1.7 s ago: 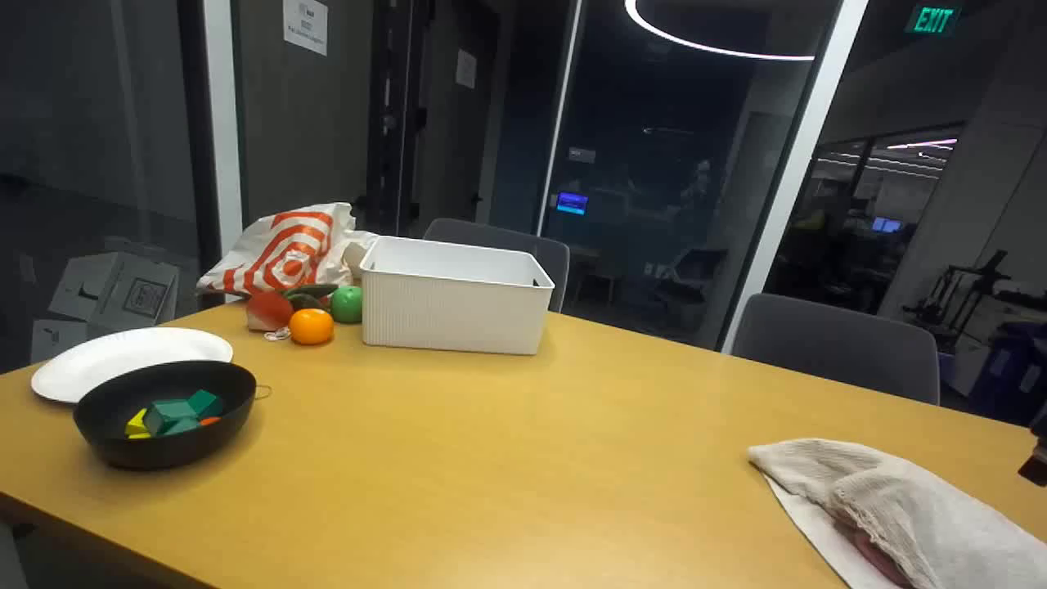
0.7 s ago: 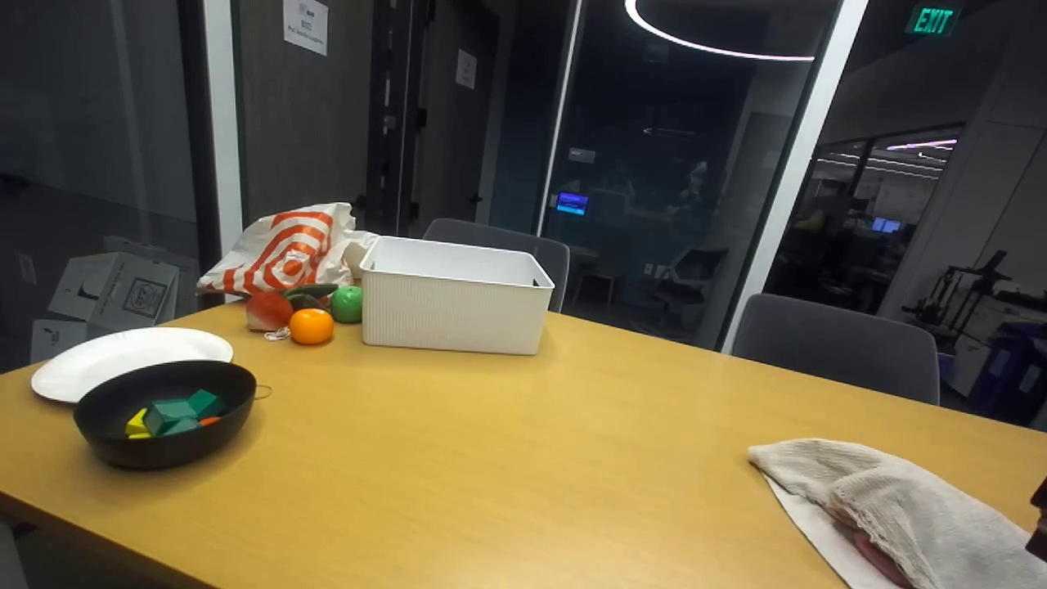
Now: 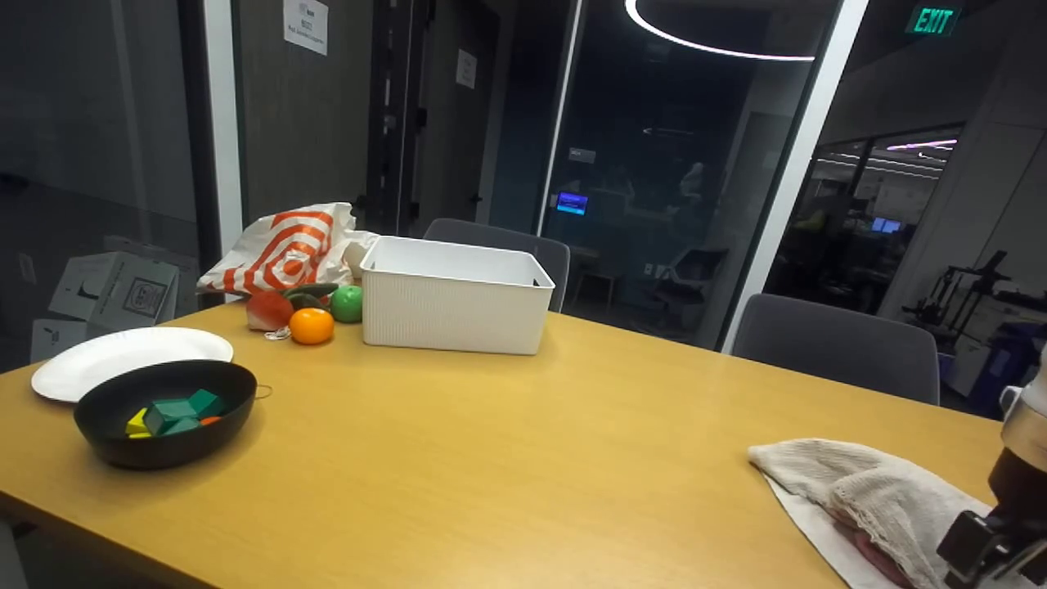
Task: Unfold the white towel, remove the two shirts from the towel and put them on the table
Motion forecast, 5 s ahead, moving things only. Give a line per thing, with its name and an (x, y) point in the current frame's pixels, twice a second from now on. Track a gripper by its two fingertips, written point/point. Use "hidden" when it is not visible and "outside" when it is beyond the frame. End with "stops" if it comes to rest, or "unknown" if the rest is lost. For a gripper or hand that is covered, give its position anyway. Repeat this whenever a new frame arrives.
white towel: (906, 517) (906, 517) (904, 517) (903, 517) (903, 516) (916, 513) (927, 518) (936, 525) (932, 525) stops
pink shirt: (910, 543) (910, 543) (910, 543) (910, 543) (915, 536) (935, 524) (945, 521) (952, 520) (952, 524) stops
gripper: (1025, 578)/outside outside outside outside outside outside outside outside/(1035, 525) outside/(1034, 498) outside/(1034, 510) outside/(1015, 534)

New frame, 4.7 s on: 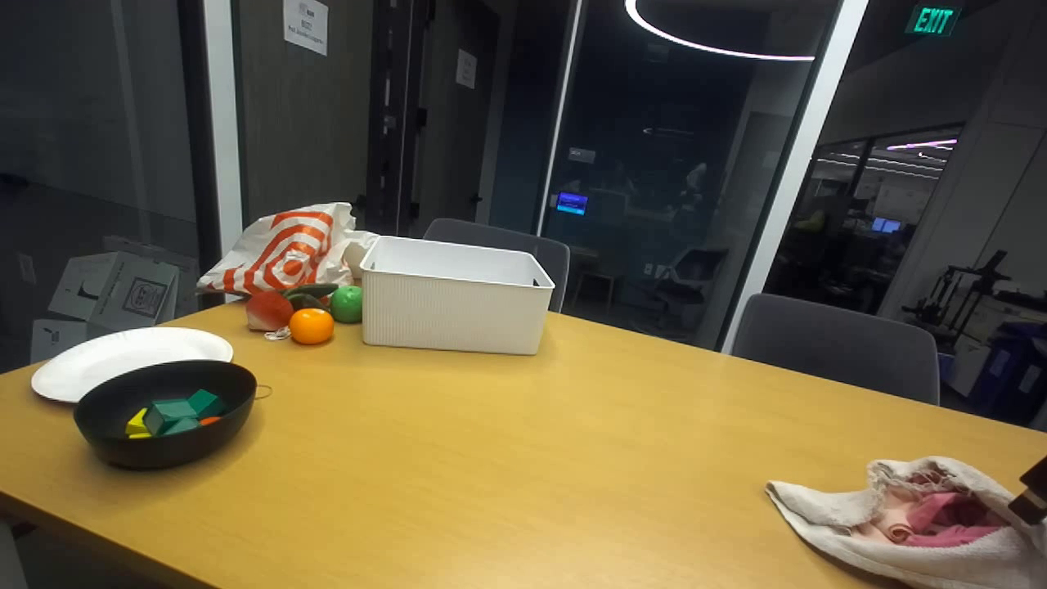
pink shirt: (952, 528) (951, 532) (949, 536) (949, 540) (949, 542) (954, 544) (965, 546) (976, 547) (990, 544) (1005, 535) (1021, 527)
peach shirt: (900, 524) (899, 526) (898, 529) (898, 531) (898, 533) (900, 534) (903, 537) (906, 539) (916, 539) (931, 538) (946, 537)
gripper: outside/(1021, 516) outside/(1011, 551) (1035, 565)/(1005, 587) (1022, 567)/(1008, 577) (1021, 543)/(983, 559) (992, 526)/(954, 540) (970, 531)/(957, 536) (974, 520)/(972, 521) (1040, 503)/(1038, 505) outside outside

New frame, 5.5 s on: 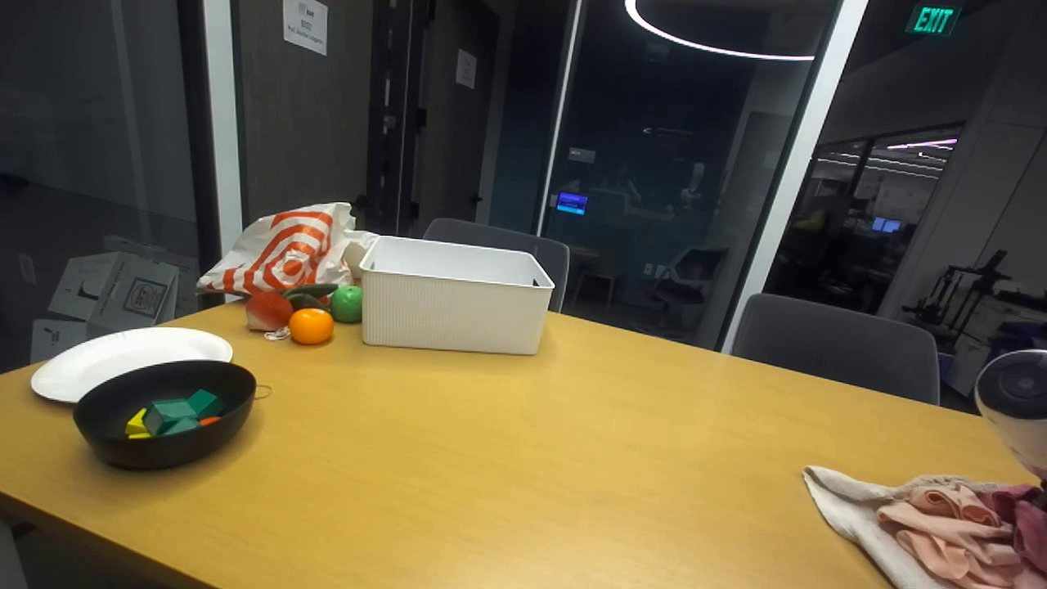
pink shirt: (1027, 527) (1026, 525) (1026, 525) (1026, 525) (1024, 525) (1021, 519) (1017, 506) (1014, 492) (965, 456) (889, 413) (761, 437)
gripper: outside outside outside outside outside outside outside outside (1003, 428)/(1000, 428) (864, 380)/(861, 380) (769, 391)/(767, 392)

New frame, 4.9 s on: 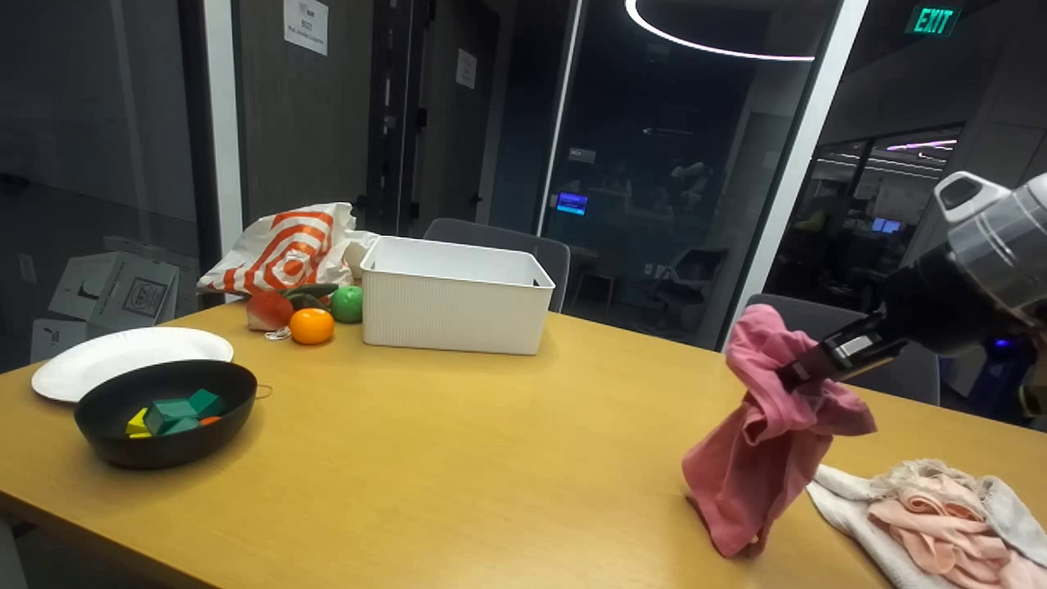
pink shirt: (769, 429) (706, 493) (695, 511) stops
gripper: (781, 380)/(780, 381) (701, 491)/(700, 493) (701, 528)/(700, 536) (738, 487)/(721, 518) (884, 488)/(845, 501) (988, 540)/(922, 530) outside/(956, 564) outside/(977, 583) outside/(993, 583) (1012, 533)/(995, 526) (996, 473)/(979, 464)

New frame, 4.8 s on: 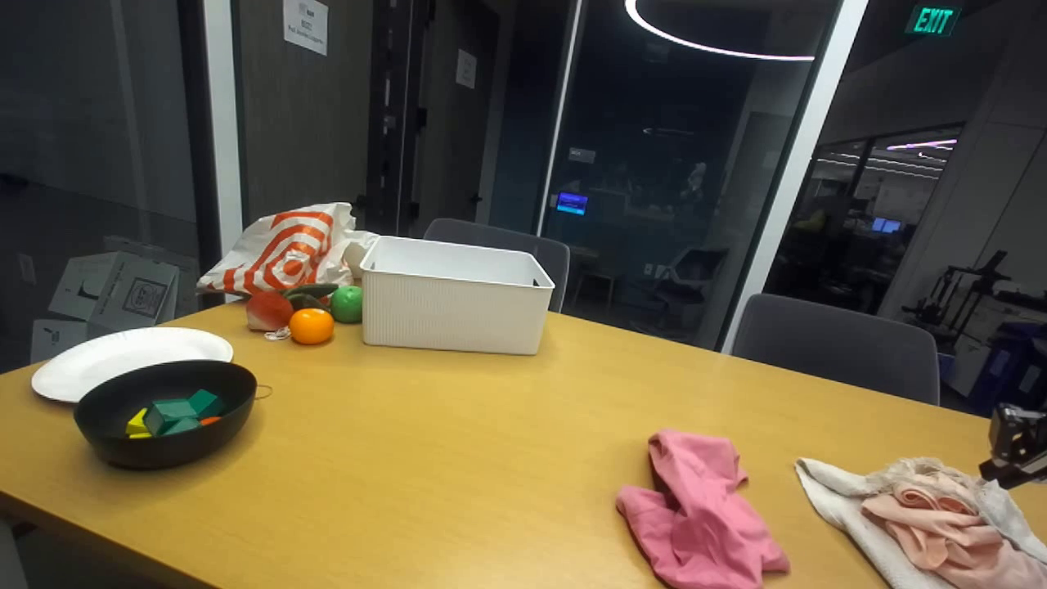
white towel: (926, 525) (926, 525) (926, 525) (926, 525) (930, 524) (933, 523) (934, 522) (920, 520) (912, 521) (904, 521) (896, 522)
peach shirt: (939, 533) (939, 533) (939, 533) (940, 533) (950, 530) (958, 525) (963, 518) (957, 500) (936, 506) (914, 513) (895, 519)
gripper: (1000, 484)/(984, 476) (999, 515)/(957, 495) (1026, 573)/(947, 541) (1008, 567)/(927, 539) (1020, 575)/(951, 555) (989, 565)/(971, 559) (987, 530)/(972, 525) (959, 483)/(946, 477) (943, 412)/(933, 405) (956, 398)/(949, 391) (939, 494)/(912, 471)

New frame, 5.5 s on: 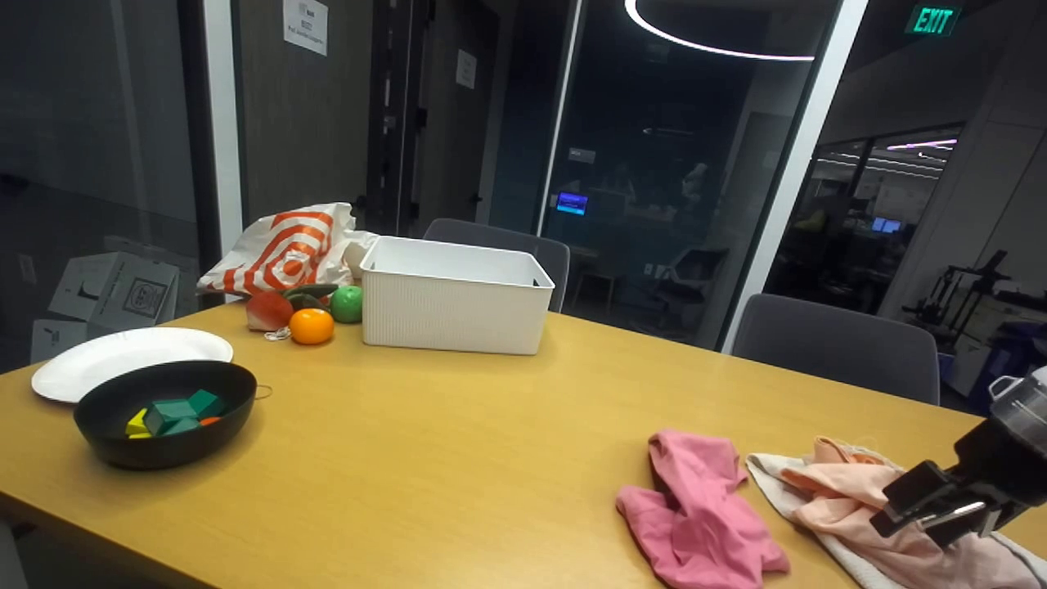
white towel: (896, 522) (896, 522) (896, 522) (897, 522) (900, 520) (903, 517) (913, 515) (960, 490) (983, 487) (975, 511) (959, 520)
peach shirt: (895, 519) (895, 519) (896, 519) (896, 518) (897, 509) (898, 499) (902, 487) (934, 440) (945, 449) (938, 502) (937, 522)
gripper: (930, 539)/(879, 530) (954, 509)/(894, 517) (977, 510)/(909, 522) (975, 543)/(901, 547) (955, 560)/(896, 549) (926, 545)/(909, 541) (945, 502)/(930, 498) (993, 444)/(977, 440) (1039, 421)/(1023, 417) (1016, 482)/(1005, 478) (1012, 507)/(1003, 502)

